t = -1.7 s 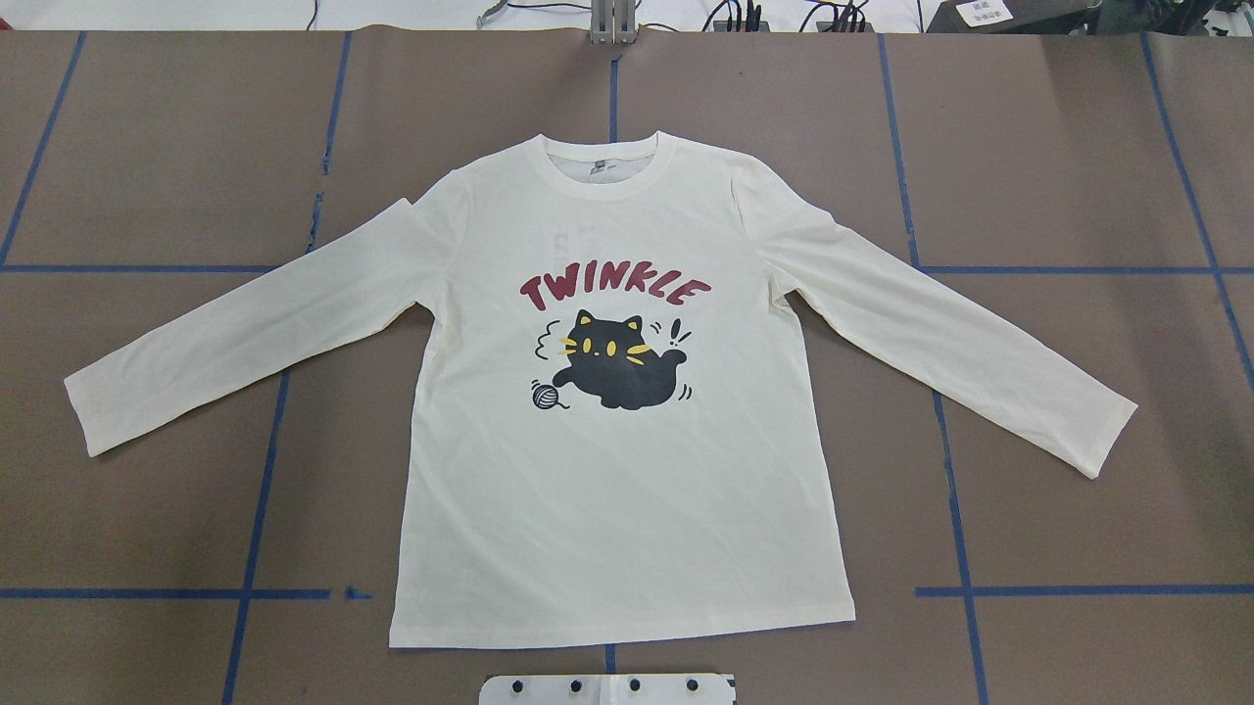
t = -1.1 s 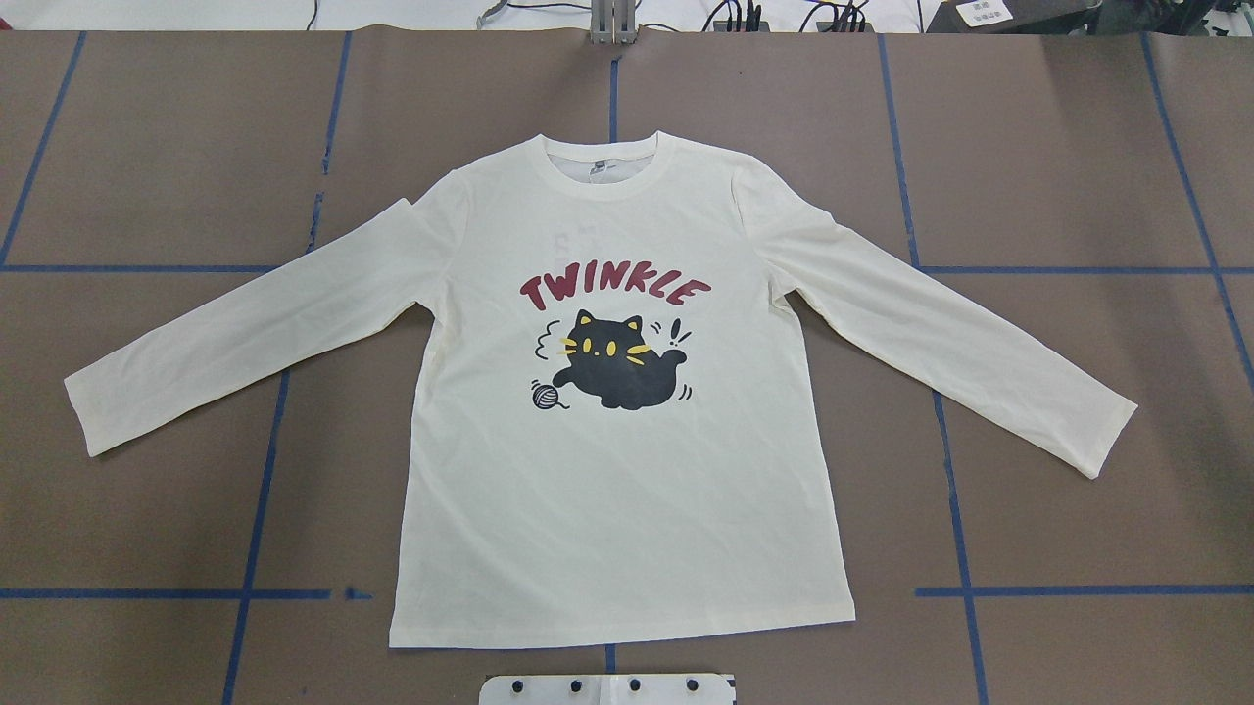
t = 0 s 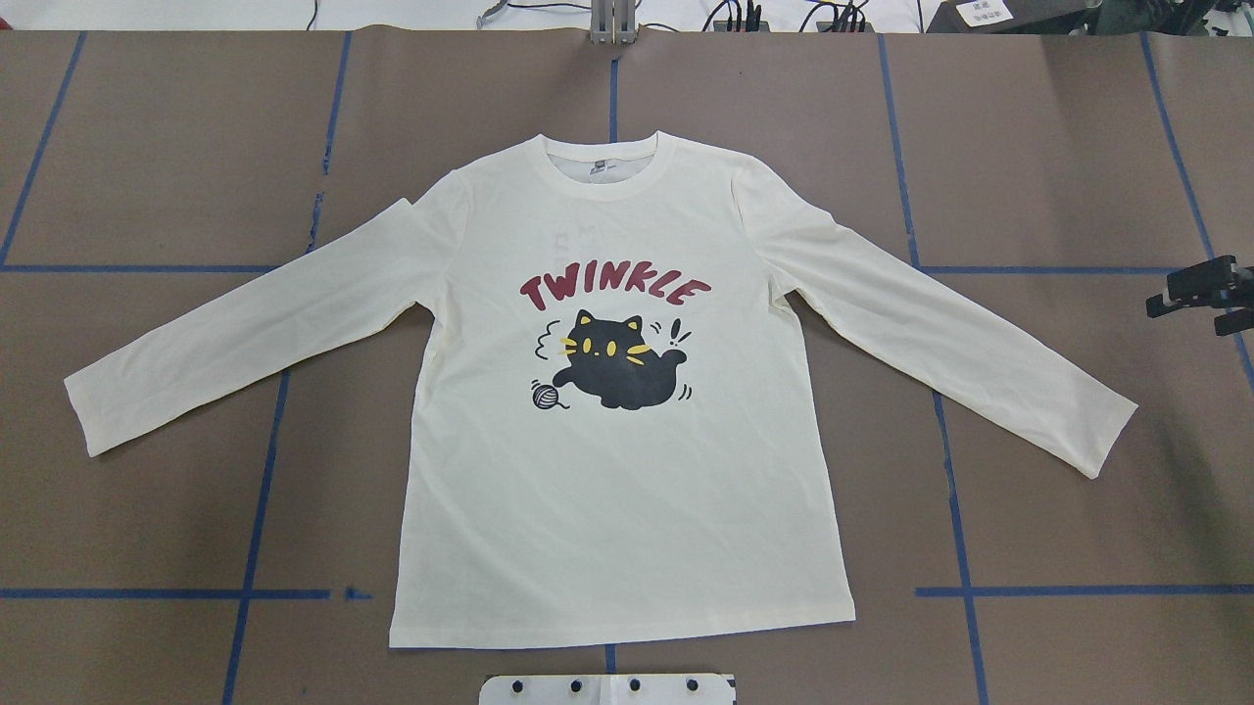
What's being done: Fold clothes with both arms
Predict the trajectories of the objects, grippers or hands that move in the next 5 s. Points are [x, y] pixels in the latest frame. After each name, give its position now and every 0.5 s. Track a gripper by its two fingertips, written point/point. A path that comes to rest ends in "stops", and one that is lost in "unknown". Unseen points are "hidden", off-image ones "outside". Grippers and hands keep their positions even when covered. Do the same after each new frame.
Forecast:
white long-sleeve cat shirt: [607, 388] [607, 388] [607, 388] [608, 388] [610, 389] [611, 390] [610, 390] [601, 389] [590, 387] [579, 386] [573, 387]
robot's right gripper: [1145, 313]/[1210, 328] [1082, 381]/[1150, 384] [1063, 428]/[1130, 425] [1070, 430]/[1138, 428] [1071, 431]/[1134, 429] [1085, 432]/[1106, 432] [1084, 417]/[1086, 417] [998, 349]/[999, 349] [846, 245]/[848, 245] [725, 171]/[727, 171] [603, 182]/[605, 183]

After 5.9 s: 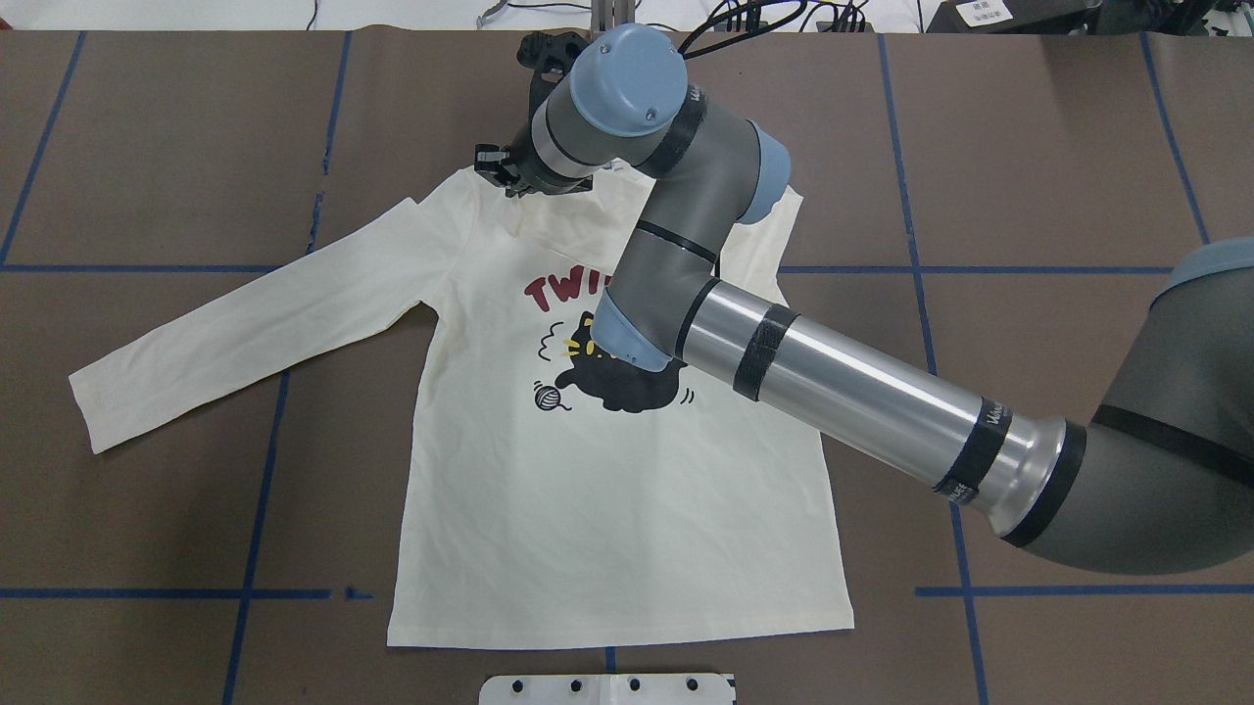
robot's left gripper: outside outside outside outside outside outside outside/[35, 324] [51, 404]/[121, 375] [51, 421]/[122, 393] [51, 423]/[119, 397] [70, 418]/[111, 402]
robot's right gripper: [511, 191]/[513, 192] [488, 206]/[490, 207] [478, 210]/[480, 211] [443, 214]/[485, 224] [447, 217]/[518, 236] [554, 208]/[628, 225] [747, 195]/[826, 200] [871, 180]/[950, 181] [895, 178]/[974, 180] stops

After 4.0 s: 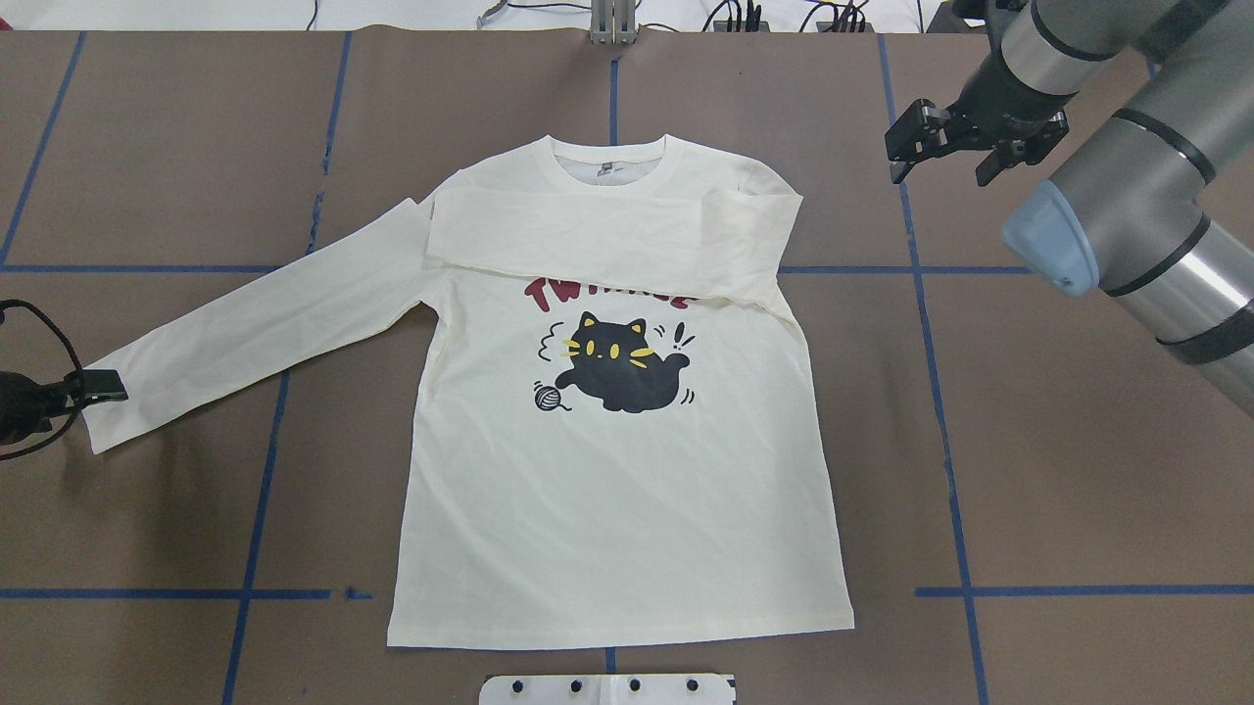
white long-sleeve cat shirt: [570, 390] [570, 390] [570, 390] [570, 390] [570, 390] [563, 392] [555, 398] [564, 400] [583, 400] [601, 400] [608, 395]
robot's left gripper: [51, 421]/[122, 393] [51, 423]/[119, 397] [70, 418]/[111, 402] [90, 410]/[98, 407] [99, 405]/[102, 404] [65, 411]/[67, 410] [27, 427]/[29, 426] [100, 412]/[102, 411] [257, 311]/[259, 310] [398, 211]/[400, 210] [564, 112]/[566, 111]
robot's right gripper: [895, 178]/[974, 180] [896, 178]/[975, 180] [896, 178]/[975, 179] [896, 177]/[975, 179] [899, 179]/[978, 182] [907, 189]/[986, 191] [908, 190]/[987, 192] [922, 197]/[1001, 200] [979, 212]/[1059, 215] [1058, 223]/[1139, 222] [1078, 231]/[1161, 230]

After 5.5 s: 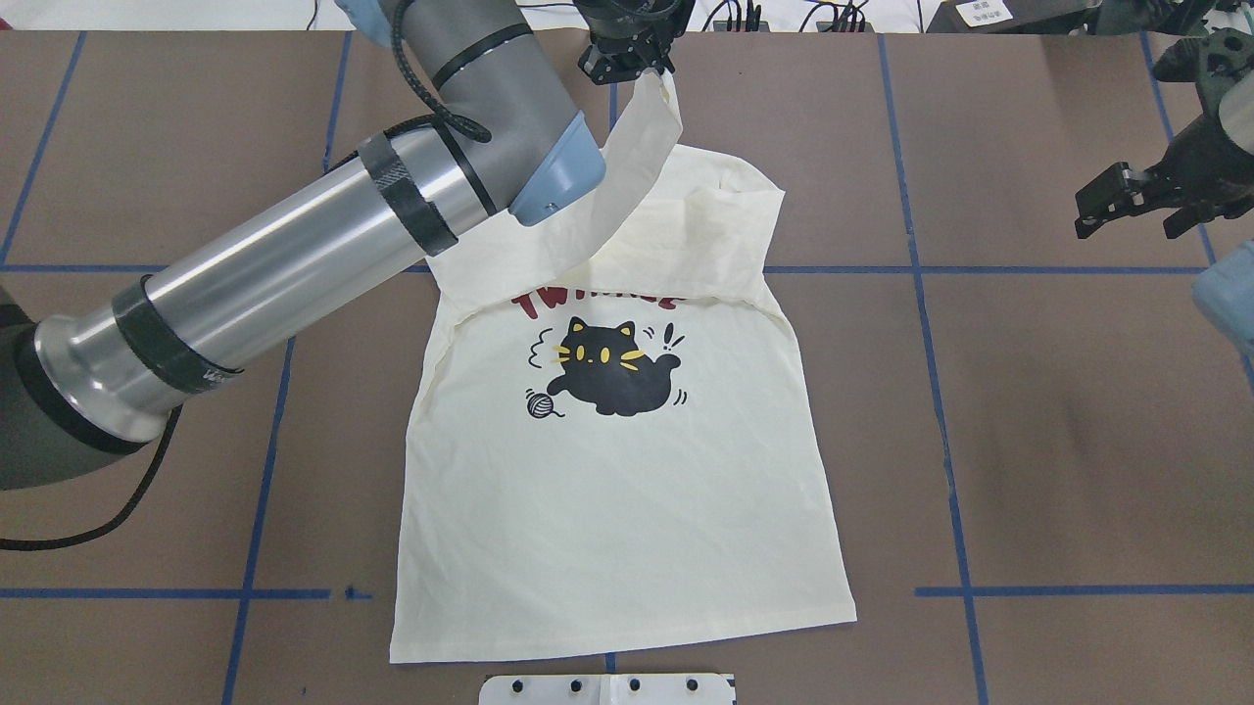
robot's left gripper: [664, 74]/[665, 72] [712, 156]/[714, 155] [743, 203]/[770, 180] [727, 217]/[791, 172] [633, 256]/[704, 228] [460, 305]/[538, 300] [366, 328]/[449, 331] stops
robot's right gripper: [1080, 232]/[1163, 232] [1081, 232]/[1163, 232] [1079, 232]/[1162, 232] [1074, 229]/[1157, 230] [1011, 255]/[1094, 261] [875, 349]/[955, 364] [795, 490]/[873, 509] [802, 580]/[881, 597] [802, 596]/[881, 613] stops

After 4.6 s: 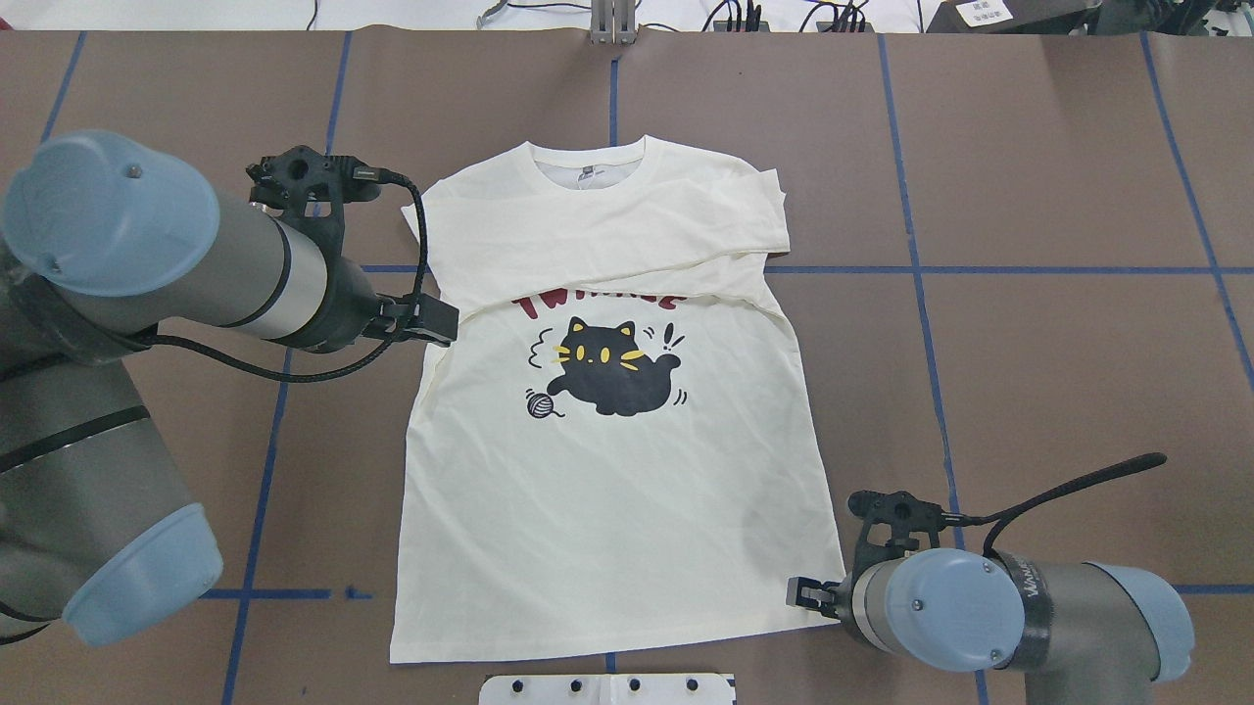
robot's left gripper: [358, 332]/[444, 335] [358, 332]/[445, 336] [356, 333]/[443, 337] [358, 334]/[445, 337] [390, 419]/[476, 404] [422, 600]/[501, 570] [381, 657]/[459, 624] [371, 661]/[447, 629] [375, 661]/[445, 632] [397, 653]/[431, 639] [411, 649]/[426, 643]
robot's right gripper: [809, 598]/[880, 613] [811, 599]/[874, 612] [818, 603]/[851, 610] [825, 606]/[836, 608] [818, 600]/[821, 601] [815, 585]/[818, 586] [817, 577]/[820, 578] stops

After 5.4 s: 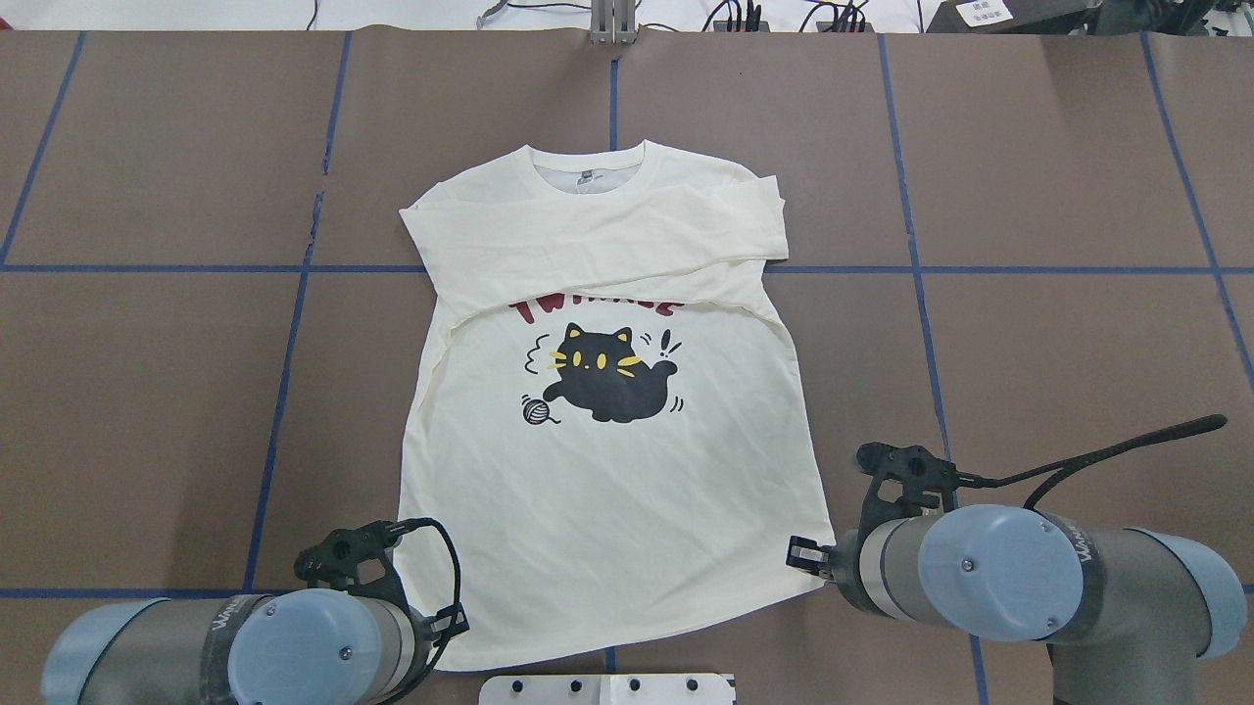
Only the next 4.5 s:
white long-sleeve cat shirt: [605, 403] [607, 415] [612, 445] [615, 468] [614, 447] [613, 399] [606, 358] [606, 347] [607, 338] [607, 331]
robot's left gripper: [422, 641]/[425, 639] [411, 626]/[414, 625] [397, 649]/[400, 648] [399, 703]/[403, 703] [398, 662]/[401, 661] [403, 551]/[407, 550] [394, 407]/[397, 406] [392, 359]/[395, 357] [404, 309]/[407, 308] [410, 274]/[412, 273]
robot's right gripper: [820, 567]/[823, 567] [828, 562]/[830, 562] [859, 605]/[862, 606] [874, 661]/[877, 662] [856, 593]/[859, 594] [842, 457]/[845, 458] [807, 358]/[809, 360] [798, 286]/[801, 287] [788, 254]/[790, 255] [785, 231]/[787, 232]

